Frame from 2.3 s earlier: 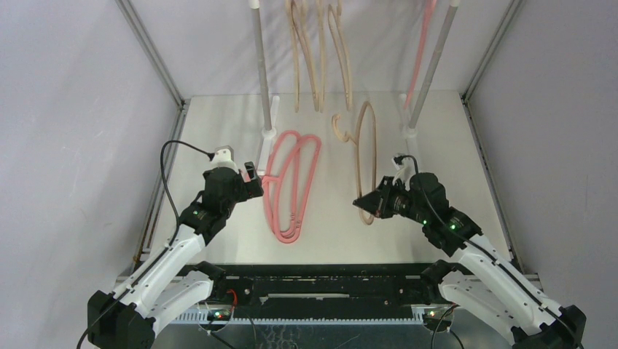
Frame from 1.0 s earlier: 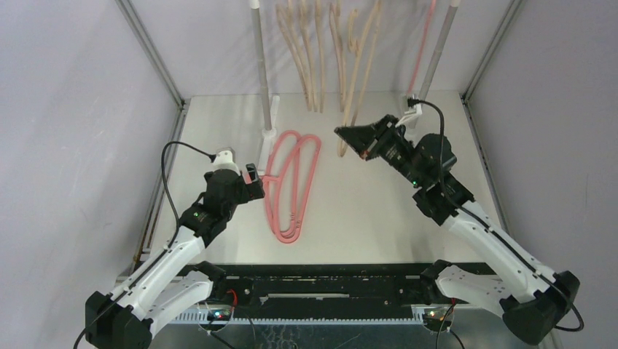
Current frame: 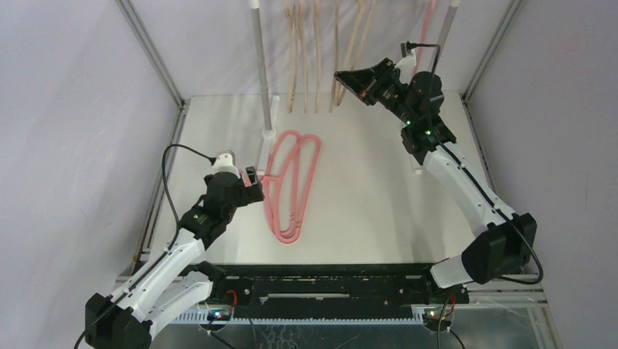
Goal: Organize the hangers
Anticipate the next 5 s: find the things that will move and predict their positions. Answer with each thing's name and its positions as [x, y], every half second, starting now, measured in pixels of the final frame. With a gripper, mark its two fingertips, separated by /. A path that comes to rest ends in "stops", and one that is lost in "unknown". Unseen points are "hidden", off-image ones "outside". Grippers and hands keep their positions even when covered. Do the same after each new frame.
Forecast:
beige hanger: [353, 43] [338, 46] [313, 46] [310, 50] [317, 52] [311, 50] stops
beige hanger: [335, 52] [324, 50] [302, 49] [303, 51] [310, 51] [306, 50] stops
beige hanger: [318, 52] [311, 51] [295, 50] [296, 51] [303, 51] [301, 50] stops
beige hanger: [304, 52] [301, 51] [289, 50] stops
beige hanger: [293, 52] [289, 52] [279, 51] [278, 52] [286, 52] [283, 51] [284, 52] [283, 52] [282, 52] stops
pink hanger: [291, 185] [291, 185] [291, 185] [291, 185] [291, 185] [291, 185] [291, 185] [291, 185] [291, 183] [314, 174] [353, 147]
robot's left gripper: [233, 189]/[260, 184] [231, 189]/[258, 183] [230, 188]/[258, 183] [229, 188]/[257, 183] [230, 190]/[257, 184] [231, 193]/[258, 187] [218, 202]/[243, 191] stops
robot's right gripper: [339, 75]/[339, 75] [327, 81]/[327, 81] [292, 83]/[292, 83] [287, 94]/[303, 103] [318, 130]/[339, 133] [295, 211]/[319, 200] [271, 212]/[293, 200] [270, 212]/[285, 204] [281, 207]/[281, 207] [313, 207]/[313, 207] [351, 174]/[351, 174]

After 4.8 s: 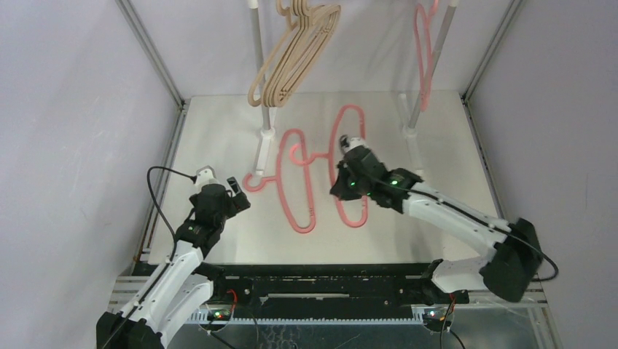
pink hanger: [342, 163] [371, 114] [347, 70] [346, 49] [352, 46] [353, 47] [347, 53] [346, 49] [349, 51] stops
robot's right gripper: [336, 190]/[336, 190] [356, 143]/[356, 143] [336, 97]/[336, 97] [328, 66]/[328, 66] [338, 55]/[338, 55] [340, 59]/[343, 68] [339, 93]/[353, 104] [301, 181]/[324, 175] [278, 217]/[297, 207] [284, 217]/[301, 208] [293, 214]/[299, 211]

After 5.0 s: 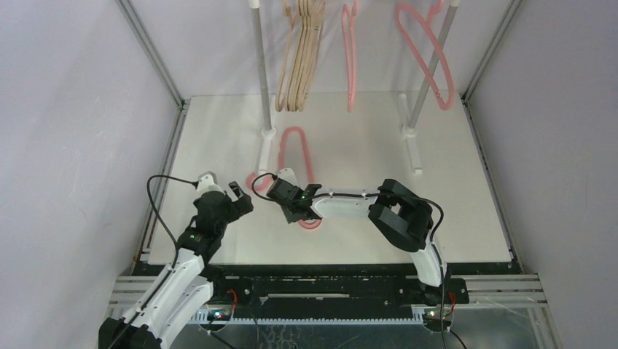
pink hanger: [293, 178] [301, 186] [324, 160] [364, 150] [368, 138] [367, 138] [359, 113] [349, 83] [337, 59] [331, 45] [338, 47]
robot's right gripper: [292, 214]/[299, 211] [304, 221]/[304, 221] [326, 197]/[326, 197] [363, 188]/[363, 188] [371, 176]/[371, 176] [374, 180]/[374, 180] [366, 167]/[366, 167] [357, 128]/[357, 128] [337, 89]/[337, 89] [325, 63]/[325, 63] [329, 66]/[329, 66]

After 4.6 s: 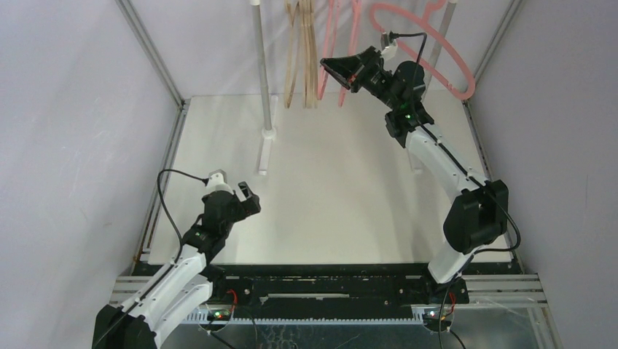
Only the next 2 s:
pink hanger: [329, 42] [341, 48] stops
robot's right gripper: [324, 61]/[324, 61] [333, 67]/[333, 67] [330, 66]/[338, 81] [344, 129]/[365, 129] [369, 176]/[395, 174]

